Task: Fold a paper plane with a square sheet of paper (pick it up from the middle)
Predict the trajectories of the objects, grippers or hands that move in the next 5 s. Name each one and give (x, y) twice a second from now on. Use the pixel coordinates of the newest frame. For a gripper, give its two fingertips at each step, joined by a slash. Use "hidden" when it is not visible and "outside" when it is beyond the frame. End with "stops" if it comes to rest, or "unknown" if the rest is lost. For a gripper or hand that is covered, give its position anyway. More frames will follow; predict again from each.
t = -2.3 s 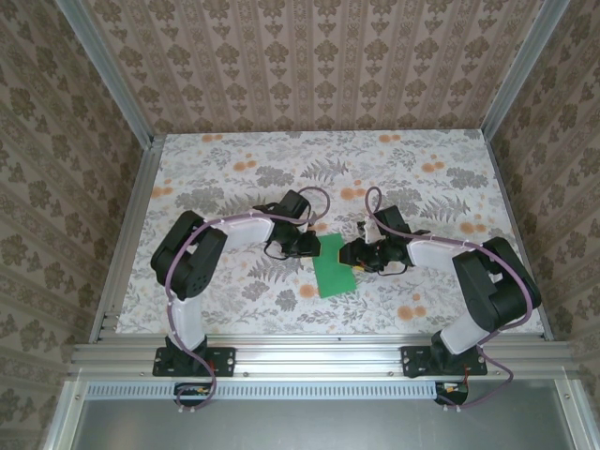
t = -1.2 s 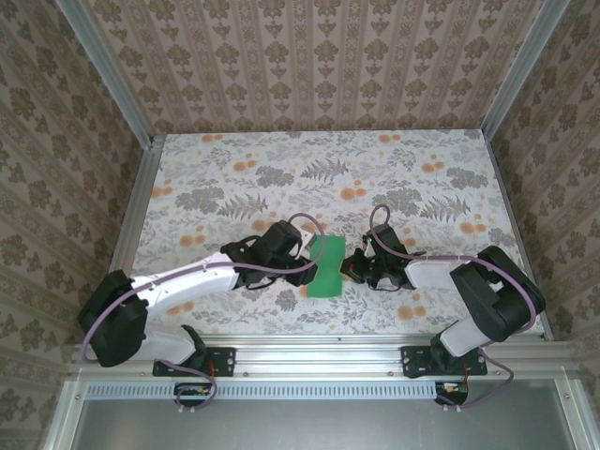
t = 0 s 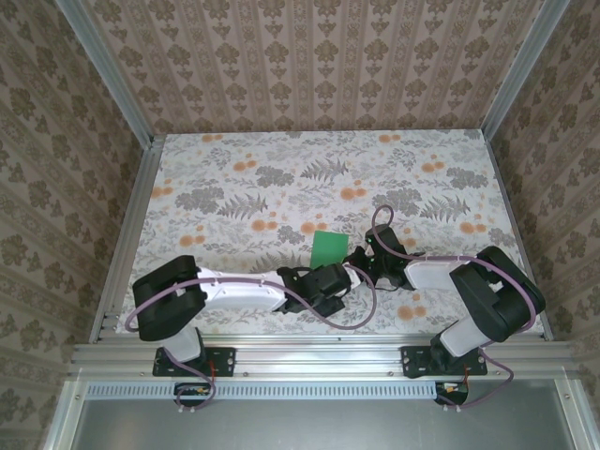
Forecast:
robot's left gripper: (324, 278)/(336, 299) (329, 280)/(335, 291) (333, 282)/(333, 282) (328, 277)/(328, 277) (326, 277)/(326, 277) (324, 273)/(325, 274) (320, 270)/(320, 270) (318, 264)/(318, 264) stops
robot's right gripper: (340, 269)/(340, 269) (340, 269)/(340, 270) (341, 271)/(341, 271) (339, 268)/(340, 270) (344, 248)/(351, 253) (332, 252)/(333, 252) stops

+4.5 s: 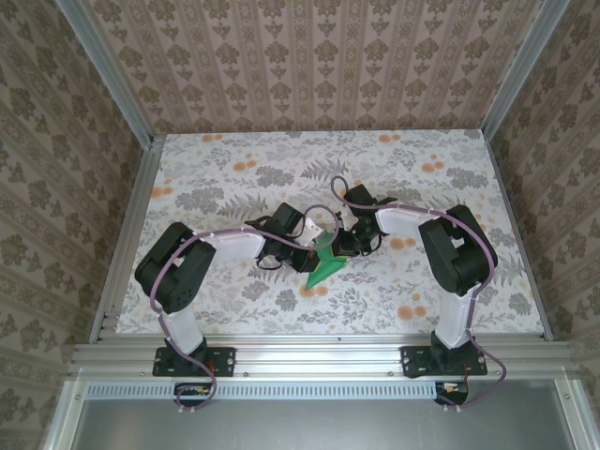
robot's right gripper: (334, 255)/(335, 255) (334, 255)/(336, 255) (334, 255)/(335, 255) (334, 255)/(335, 255) (334, 255)/(335, 255) (332, 252)/(336, 253) (340, 255)/(342, 256) (341, 254)/(344, 255) (337, 258)/(339, 259) (329, 262)/(330, 263) (331, 267)/(333, 268)

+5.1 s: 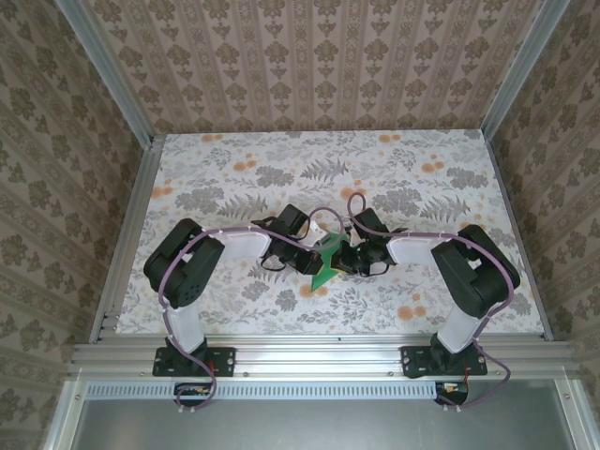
robot's right gripper: (332, 267)/(333, 268) (335, 258)/(337, 259) (334, 247)/(336, 248) (337, 250)/(338, 251) (337, 250)/(338, 251) (336, 250)/(338, 251) (336, 250)/(338, 251) (336, 250)/(338, 251) (337, 245)/(340, 246) (332, 262)/(333, 263) (332, 265)/(333, 266)

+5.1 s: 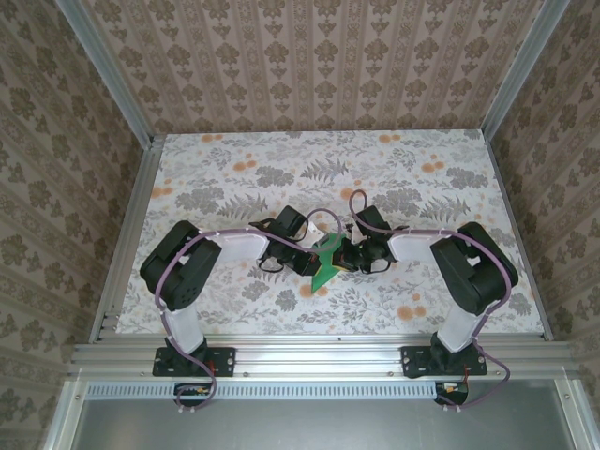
robot's right gripper: (332, 265)/(333, 265) (339, 264)/(340, 264) (340, 262)/(341, 263) (342, 260)/(343, 261) (338, 255)/(339, 256) (331, 268)/(332, 268) (327, 270)/(328, 270) (329, 274)/(330, 274) (321, 278)/(322, 278) (319, 279)/(320, 280) (318, 284)/(319, 285)

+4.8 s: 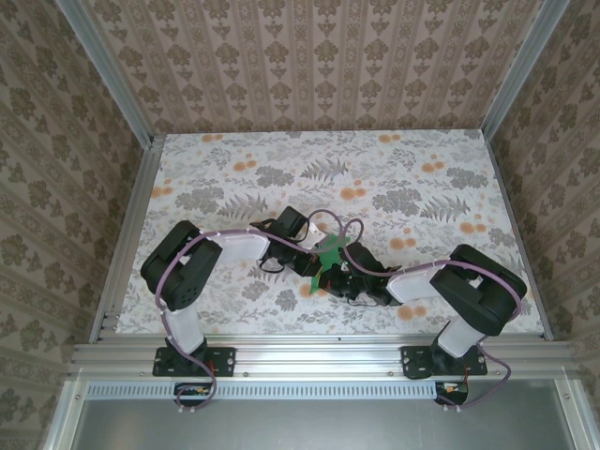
robot's right gripper: (318, 284)/(319, 284) (317, 284)/(317, 285) (311, 287)/(312, 287) (307, 286)/(307, 286) (311, 289)/(311, 289) (306, 289)/(307, 289) (328, 268)/(329, 268) (331, 274)/(332, 274) (339, 269)/(340, 270) (343, 266)/(344, 266) (347, 258)/(348, 259)

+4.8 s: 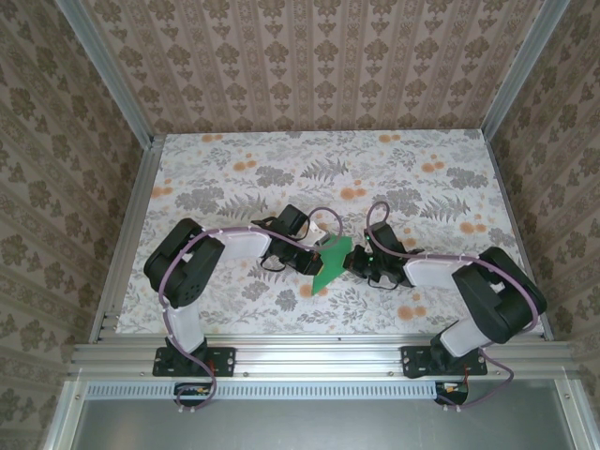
robot's left gripper: (319, 270)/(319, 271) (319, 270)/(319, 270) (309, 265)/(316, 269) (315, 256)/(316, 256) (314, 267)/(314, 267) (314, 270)/(314, 270) (315, 270)/(315, 270) (315, 270)/(315, 270) (312, 254)/(319, 258) (318, 274)/(328, 283) (315, 270)/(328, 281)
robot's right gripper: (344, 264)/(345, 265) (346, 261)/(347, 262) (347, 252)/(354, 255) (343, 258)/(352, 262) (340, 260)/(349, 265) (338, 262)/(347, 268) (335, 260)/(344, 265) (331, 251)/(338, 257) (336, 257)/(337, 258) stops

